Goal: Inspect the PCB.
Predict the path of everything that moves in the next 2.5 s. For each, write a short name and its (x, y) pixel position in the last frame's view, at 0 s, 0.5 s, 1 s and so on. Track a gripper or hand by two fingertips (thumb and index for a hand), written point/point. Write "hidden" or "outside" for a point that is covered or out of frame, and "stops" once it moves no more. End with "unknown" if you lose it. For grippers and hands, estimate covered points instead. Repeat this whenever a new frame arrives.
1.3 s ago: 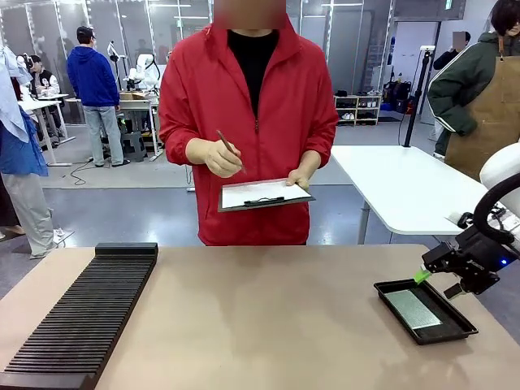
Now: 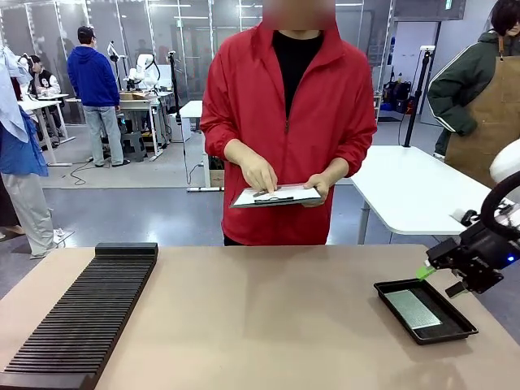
clipboard with white paper: (276, 196) (267, 189) (258, 182) (249, 175) (249, 173) (254, 176)
dark pen: (266, 191) (258, 184) (250, 176) (241, 169) (241, 168) (247, 171)
human hand on the left: (275, 188)/(271, 193) (266, 180)/(264, 185) (256, 172)/(257, 177) (246, 164)/(250, 170) (247, 163)/(249, 167) (255, 169)/(248, 172)
human hand on the right: (305, 187)/(301, 201) (298, 182)/(289, 195) (291, 177)/(277, 189) (284, 171)/(266, 183) stops
robot's right gripper: (443, 293)/(418, 275) outside/(516, 239) outside outside stops

